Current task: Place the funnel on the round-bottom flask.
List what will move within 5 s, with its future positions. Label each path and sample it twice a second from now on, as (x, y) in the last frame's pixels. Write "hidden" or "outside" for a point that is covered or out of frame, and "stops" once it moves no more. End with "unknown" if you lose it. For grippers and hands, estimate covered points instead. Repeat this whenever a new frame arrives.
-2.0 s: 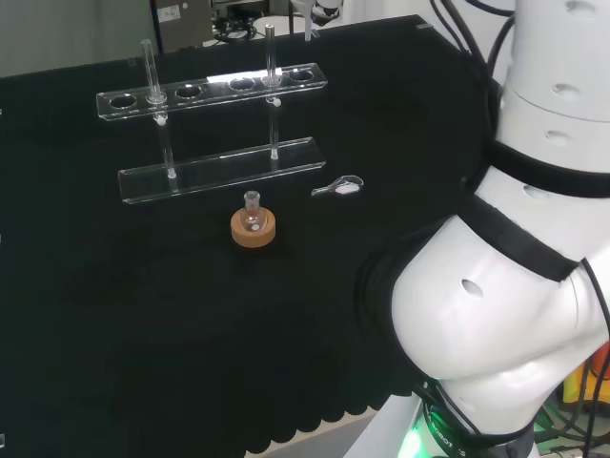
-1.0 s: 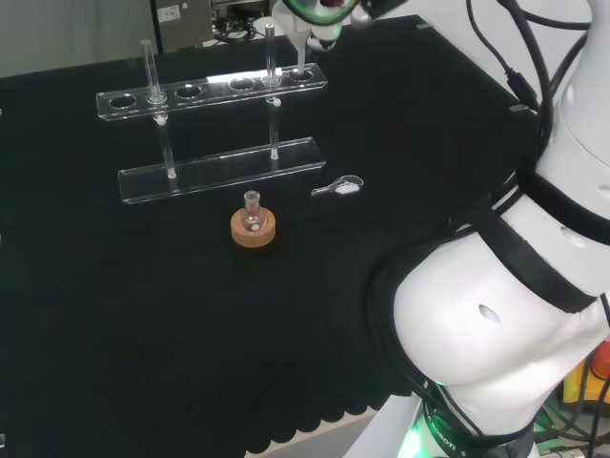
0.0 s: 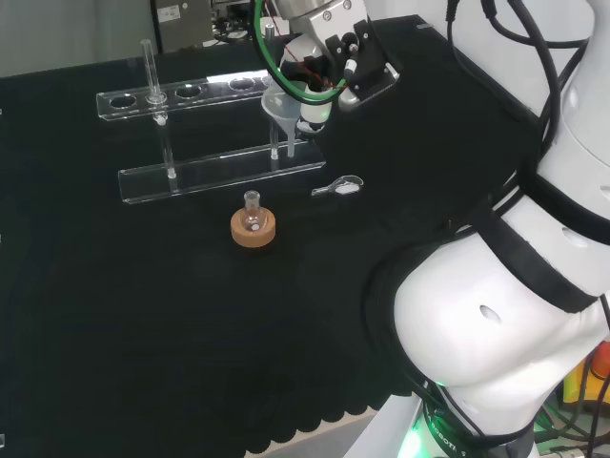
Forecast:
translucent plastic funnel: (284, 114) (273, 126) (262, 137) (252, 143) (239, 151) (231, 157) (232, 153) (236, 154) (239, 156) stops
robot's hand: (302, 115) (291, 127) (280, 137) (270, 143) (257, 151) (248, 157) (249, 152) (256, 153) (256, 155) stops

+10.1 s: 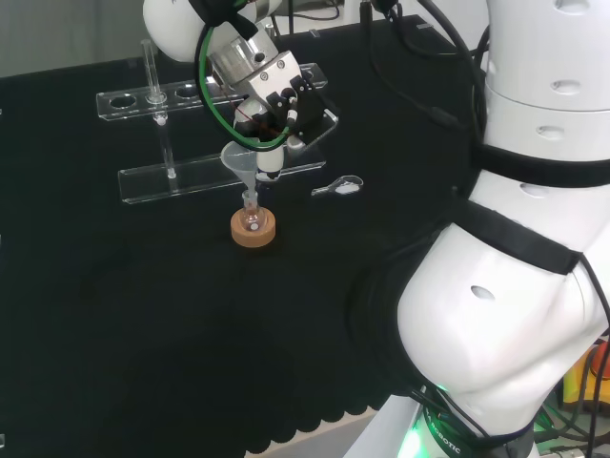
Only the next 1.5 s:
robot's hand: (263, 168) (266, 166) (255, 161) (258, 142)

